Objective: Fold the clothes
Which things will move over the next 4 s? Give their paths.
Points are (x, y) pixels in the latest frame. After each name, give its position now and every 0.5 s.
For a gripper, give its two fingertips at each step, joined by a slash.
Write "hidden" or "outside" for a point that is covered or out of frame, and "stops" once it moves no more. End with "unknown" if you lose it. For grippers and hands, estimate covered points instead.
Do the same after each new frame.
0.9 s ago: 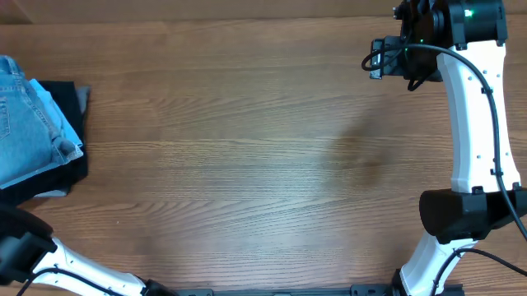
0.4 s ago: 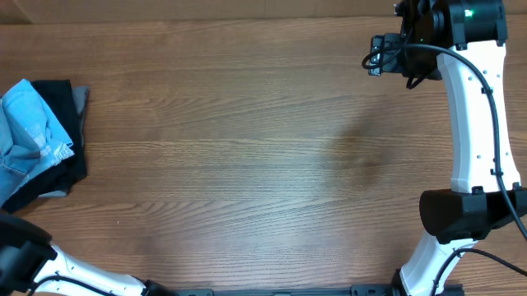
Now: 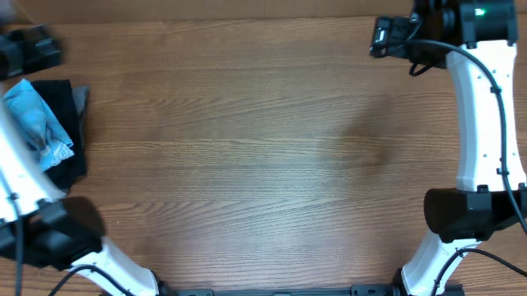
robot's left gripper: (32, 53)/(76, 41) (177, 49)/(223, 64) (119, 166)/(173, 176) (124, 204)/(175, 214) (124, 205)/(175, 214) (124, 205)/(175, 214) (141, 181)/(186, 187) (120, 163)/(171, 164) (133, 173)/(179, 174)
robot's right gripper: (374, 49)/(419, 57) (408, 48)/(455, 60) (404, 168)/(453, 178) (403, 184)/(453, 191) (370, 169)/(414, 163) stops

